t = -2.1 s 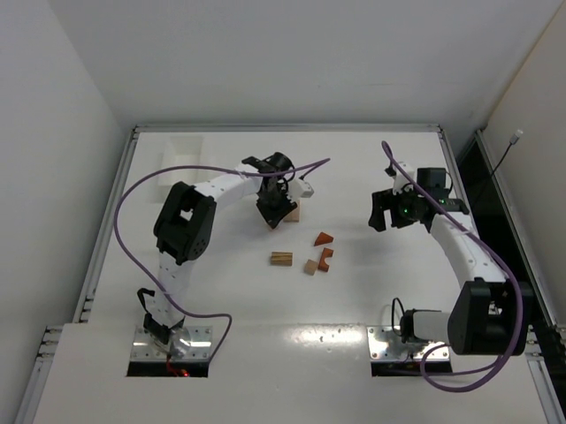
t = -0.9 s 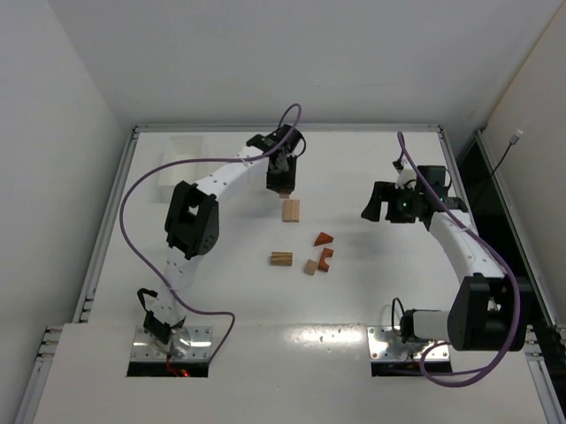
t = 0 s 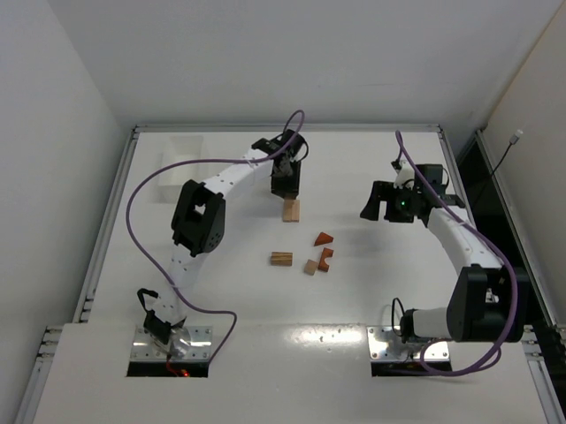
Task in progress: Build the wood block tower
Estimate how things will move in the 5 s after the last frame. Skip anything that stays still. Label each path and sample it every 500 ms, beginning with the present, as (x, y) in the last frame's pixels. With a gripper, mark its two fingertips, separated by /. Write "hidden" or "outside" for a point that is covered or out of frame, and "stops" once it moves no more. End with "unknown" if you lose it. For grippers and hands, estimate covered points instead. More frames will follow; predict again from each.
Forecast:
robot's left gripper: (289, 198)/(295, 198) (292, 201)/(297, 201) (292, 202)/(298, 202) (291, 201)/(297, 201) (291, 202)/(297, 202) (283, 204)/(306, 205) (286, 174)/(314, 177) (233, 143)/(262, 140) (204, 154)/(234, 150) (193, 159)/(224, 156) (189, 161)/(220, 158)
robot's right gripper: (362, 215)/(381, 216) (361, 213)/(381, 215) (361, 211)/(381, 212) (361, 211)/(381, 213) (361, 210)/(381, 211) (361, 210)/(381, 211) (356, 216)/(378, 211) (346, 224)/(364, 206) (346, 254)/(353, 233) (324, 269)/(329, 255) (308, 269)/(313, 256)

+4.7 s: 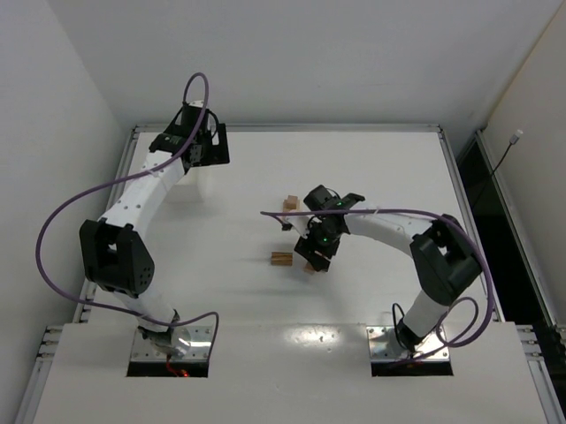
small light wood cube: (310, 267) hidden (310, 267) hidden hidden (291, 208) stops
robot's left gripper: (191, 161)/(222, 158) (189, 161)/(220, 159) (190, 162)/(221, 160) (187, 170)/(217, 165) (184, 182)/(215, 177) (187, 184)/(217, 178) (189, 185)/(219, 180) (193, 183)/(222, 178) stops
robot's right gripper: (315, 269)/(320, 256) (308, 271)/(314, 258) (310, 266)/(311, 262) (298, 234)/(303, 230) (287, 207)/(293, 206) (286, 209)/(293, 208) (288, 214)/(294, 214) (285, 215)/(291, 215) (286, 212)/(292, 212) stops

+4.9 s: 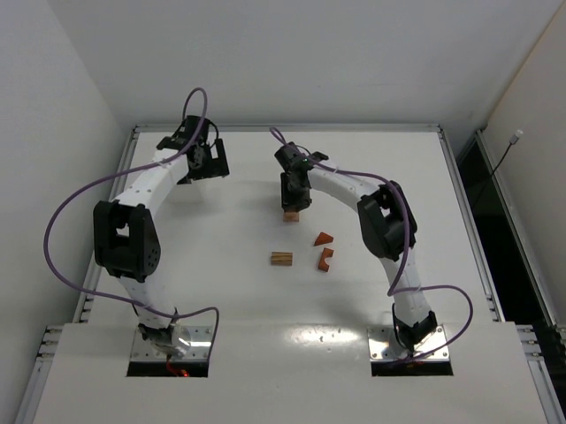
striped rectangular wood block: (281, 259) (281, 259) (281, 259) (281, 259) hidden (281, 259) (288, 246) (319, 168) (304, 174) (285, 187) (287, 190)
robot's left gripper: (194, 181)/(223, 176) (195, 182)/(223, 176) (195, 182)/(224, 177) (237, 212)/(258, 222) (285, 243)/(286, 267) (281, 251)/(278, 270) (285, 247)/(285, 253) (320, 159)/(326, 162) (291, 179)/(297, 181) (282, 192)/(288, 192) (285, 194)/(291, 194)
robot's right gripper: (288, 210)/(294, 210) (283, 209)/(299, 210) (279, 212)/(302, 209) (319, 184)/(344, 174) (382, 203)/(407, 194) (397, 202)/(423, 196) (398, 198)/(424, 194) (392, 195)/(415, 193) (391, 190)/(415, 189) (391, 189)/(415, 188) (390, 193)/(413, 193)

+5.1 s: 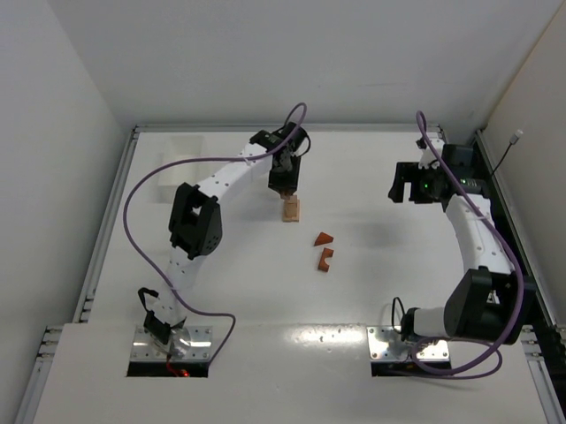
striped rectangular wood block: (287, 190) (290, 195) (290, 199) stops
robot's left gripper: (286, 193)/(292, 194) (288, 196)/(294, 196) (288, 202)/(294, 202) (290, 203)/(296, 203) (292, 203)/(298, 203) (289, 203)/(295, 203) (288, 203)/(295, 203) (291, 204)/(297, 204) (291, 205)/(297, 205) (282, 206)/(305, 205) (282, 205)/(306, 205)

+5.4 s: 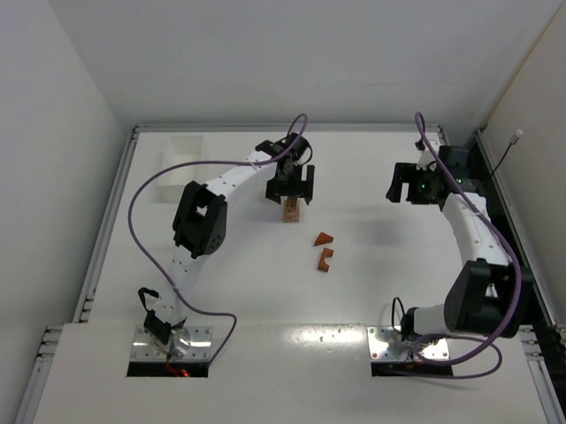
red-brown arch block: (325, 260) (325, 260) (325, 260) (325, 260) (325, 260) (325, 260) (326, 260) (326, 260) (330, 261) (340, 264) (347, 265)
robot's left gripper: (284, 203)/(308, 204) (284, 158)/(313, 163) (174, 158)/(204, 148) (168, 177)/(195, 165) (164, 183)/(191, 169) (157, 183)/(185, 168) (158, 184)/(185, 169) (161, 186)/(187, 171) (161, 186)/(188, 171) (164, 186)/(190, 171) (167, 186)/(192, 171)
robot's right gripper: (388, 195)/(411, 196) (375, 210)/(398, 206) (334, 238)/(348, 221) (329, 243)/(337, 232) (326, 248)/(336, 244) (323, 259)/(334, 256) (319, 256)/(329, 253) (317, 255)/(327, 252) (326, 259)/(336, 256) (336, 260)/(343, 258) (345, 261)/(357, 260)

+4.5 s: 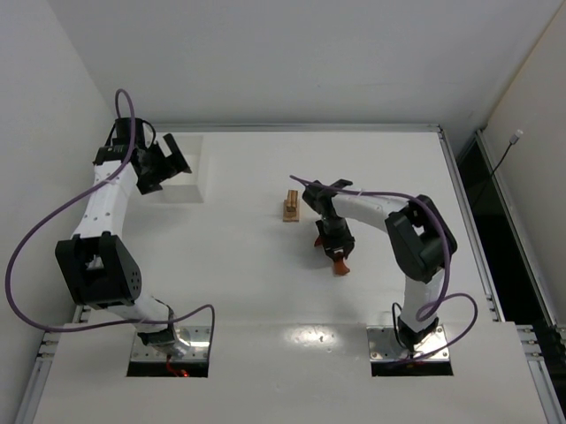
red-brown arch block: (341, 264) (348, 265) (348, 265) (345, 266) (344, 267) (344, 268) (340, 261) (314, 216) (284, 167) (267, 163) (265, 163)
robot's left gripper: (164, 186)/(190, 171) (167, 186)/(192, 171) (168, 187)/(193, 172) (169, 188)/(194, 173) (169, 188)/(194, 173) (169, 188)/(194, 173) (169, 189)/(194, 174) (202, 212)/(220, 201) (248, 205)/(254, 202) (254, 181)/(258, 178) (257, 173)/(259, 170)
robot's right gripper: (336, 260)/(343, 258) (345, 261)/(357, 260) (343, 264)/(355, 264) (341, 264)/(345, 263) (338, 267)/(348, 266) (337, 268)/(347, 266) (339, 269)/(345, 268) (314, 242)/(319, 243) (280, 166)/(282, 168) (263, 163)/(264, 166) (260, 164)/(261, 167)

